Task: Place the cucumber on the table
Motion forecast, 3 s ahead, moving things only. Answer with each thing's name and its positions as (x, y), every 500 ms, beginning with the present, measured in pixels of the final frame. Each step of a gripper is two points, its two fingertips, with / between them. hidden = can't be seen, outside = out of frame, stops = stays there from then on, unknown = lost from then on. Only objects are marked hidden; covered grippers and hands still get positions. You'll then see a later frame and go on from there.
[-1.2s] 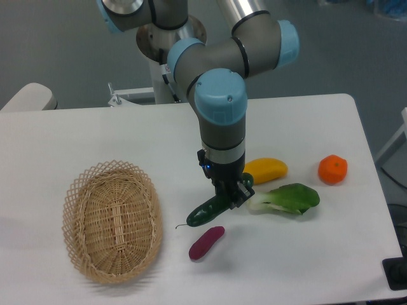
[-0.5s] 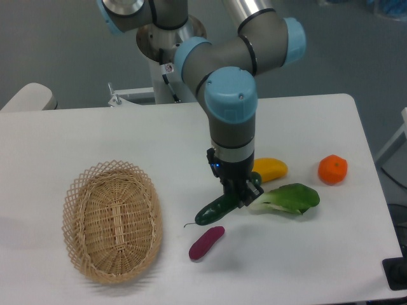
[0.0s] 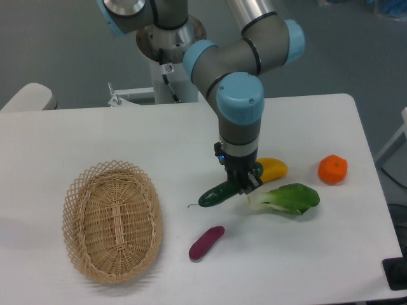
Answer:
green cucumber: (231, 187) (216, 172) (206, 179) (198, 188) (200, 190) (203, 191) (206, 191)
gripper: (240, 188)/(234, 181) (222, 172)/(216, 165) (203, 185)/(195, 180) (210, 185)/(200, 180) (219, 190)/(191, 175) (228, 195)/(197, 181) (239, 200)/(208, 181)

